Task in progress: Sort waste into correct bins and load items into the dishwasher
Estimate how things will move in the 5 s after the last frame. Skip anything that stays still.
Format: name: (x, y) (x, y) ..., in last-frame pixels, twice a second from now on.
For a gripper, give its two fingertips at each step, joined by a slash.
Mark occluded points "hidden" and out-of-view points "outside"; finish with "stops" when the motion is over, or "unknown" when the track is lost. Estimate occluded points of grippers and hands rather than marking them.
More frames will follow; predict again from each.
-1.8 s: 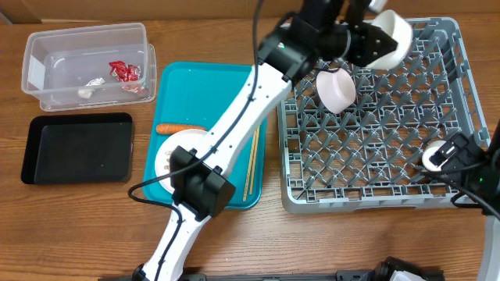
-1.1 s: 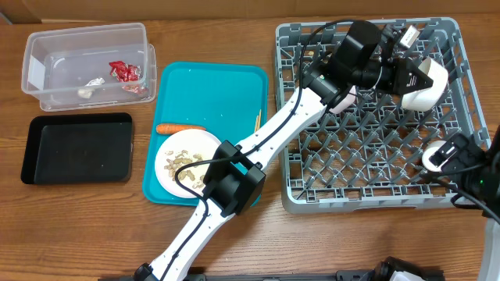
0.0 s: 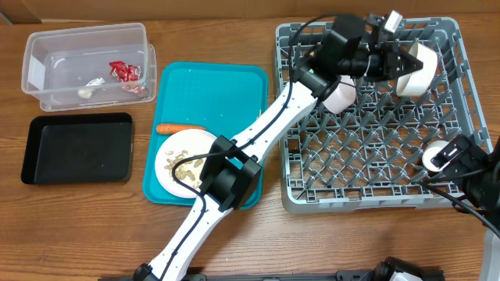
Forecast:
white bowl: (417, 70) (418, 80) (410, 92) (391, 97) (380, 100) stops
robot's left gripper: (423, 64)/(423, 64) (425, 72)/(425, 72) (411, 84)/(411, 84) (369, 74)/(382, 66) (340, 79)/(368, 73) (231, 53)/(272, 52) (157, 79)/(198, 69) (140, 107)/(185, 96) (172, 146)/(214, 138) (200, 161)/(233, 155) (214, 164)/(239, 161)
robot's right gripper: (448, 154)/(488, 189) (448, 154)/(488, 190) (448, 154)/(488, 190) (448, 154)/(488, 190) (448, 154)/(488, 190) (448, 154)/(489, 190) (436, 151)/(477, 182) (431, 149)/(472, 179) stops

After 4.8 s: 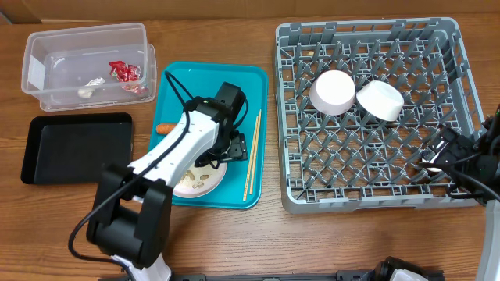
pale pink plate: (191, 163) (192, 164) (193, 164) (195, 165) (191, 164) (184, 158) (181, 152) (177, 141) (121, 141) (108, 133) (109, 123)
peanut and rice scraps: (184, 167) (186, 168) (187, 168) (189, 169) (186, 168) (180, 164) (174, 156) (166, 144) (115, 145) (101, 154) (103, 153)
orange carrot: (180, 129) (180, 129) (180, 130) (180, 130) (180, 129) (180, 125) (181, 121) hidden (181, 119) stops
robot's left gripper: (210, 162)/(238, 158) (218, 165)/(242, 164) (221, 172)/(243, 171) (227, 169)/(235, 169) (226, 164)/(227, 164) (219, 159)/(219, 159) (217, 149)/(217, 149) (211, 146)/(211, 146) (154, 126)/(154, 126) (127, 111)/(127, 111) (113, 99)/(113, 99)

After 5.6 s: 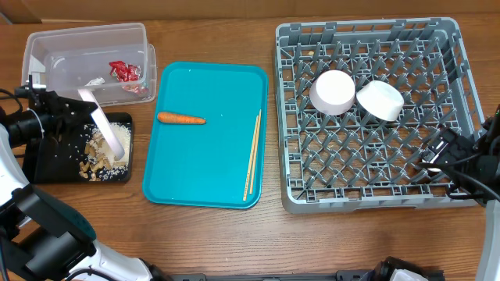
pale pink plate: (102, 124) (225, 59) (296, 41) (311, 42) (313, 43) (317, 47) (316, 51) (302, 57) (295, 56) stops
robot's left gripper: (96, 106)/(96, 106) (200, 66)/(200, 66) (321, 38)/(321, 38) (314, 42)/(314, 42) (321, 42)/(321, 42) (324, 36)/(325, 36) (328, 48)/(328, 48) (286, 51)/(300, 44) (247, 78)/(274, 64) (145, 129)/(186, 114) (96, 153)/(133, 127)
robot's right gripper: (430, 150)/(471, 180) (430, 150)/(471, 180) (430, 149)/(471, 179) (430, 149)/(471, 179) (430, 149)/(471, 179) (430, 149)/(471, 180) (430, 150)/(471, 180) (430, 150)/(471, 180) (430, 150)/(470, 180) (400, 142)/(439, 165) (301, 140)/(341, 142)

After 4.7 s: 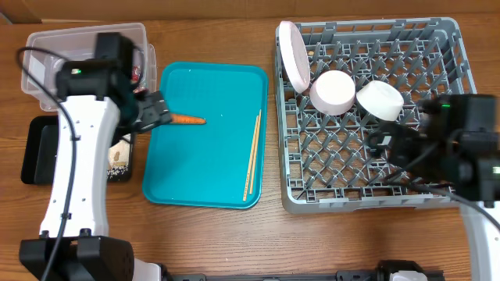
wooden chopstick: (251, 158) (251, 158) (251, 158) (251, 158) (251, 158) (251, 158) (245, 158) (241, 158) (243, 160) (266, 137) (295, 130)
robot's left gripper: (118, 141)/(158, 122) (96, 153)/(133, 127) stops
robot's right gripper: (362, 140)/(402, 154) (263, 143)/(303, 140) (228, 155)/(262, 154) (223, 161)/(254, 164) (221, 159)/(252, 163) (222, 162)/(252, 165) (232, 166)/(246, 167) (239, 169)/(243, 169) (241, 170)/(242, 170) (262, 149)/(262, 149) (300, 144)/(301, 144)

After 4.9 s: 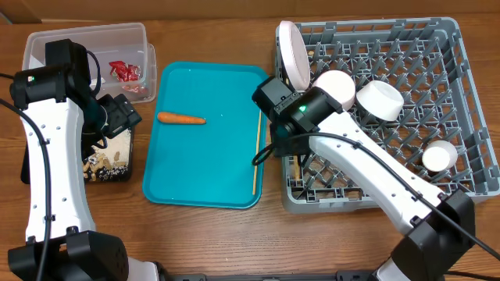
wooden chopstick: (294, 129) (299, 133) (294, 140) (290, 147) stops
wooden chopstick: (257, 152) (257, 152) (257, 152) (257, 152) (257, 152) (257, 152) (253, 153) (253, 155) (267, 137) (291, 132) (297, 135)
robot's right gripper: (296, 144)/(296, 144) (301, 142)/(301, 142) (295, 144)/(305, 142) (258, 134)/(275, 132) (244, 155)/(260, 153) (245, 160)/(260, 159) (249, 163)/(257, 163) (254, 166)/(254, 166) (262, 147)/(262, 147) (307, 138)/(307, 138) (298, 143)/(298, 143)

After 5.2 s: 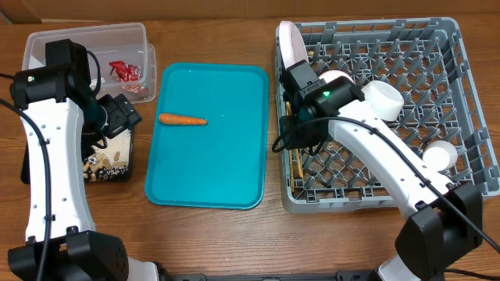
orange carrot: (183, 119) (183, 119) (183, 119) (183, 119) (183, 119) (183, 119) (182, 121) (180, 126) (177, 131) (155, 134) (127, 133)
wooden chopstick: (294, 137) (296, 144) (301, 147) stops
robot's left gripper: (96, 151)/(133, 125) (96, 151)/(133, 124) (99, 147)/(136, 121) (157, 122)/(192, 101) (178, 134)/(198, 104) (178, 141)/(194, 113) (174, 136)/(185, 116) (176, 139)/(185, 126) (177, 136)/(181, 131) (161, 137)/(166, 132) (101, 142)/(105, 135)
robot's right gripper: (295, 140)/(295, 140) (292, 147)/(301, 146) (299, 131)/(318, 131) (371, 121)/(407, 129) (385, 120)/(420, 131) (384, 119)/(420, 130) (383, 122)/(418, 134) stops

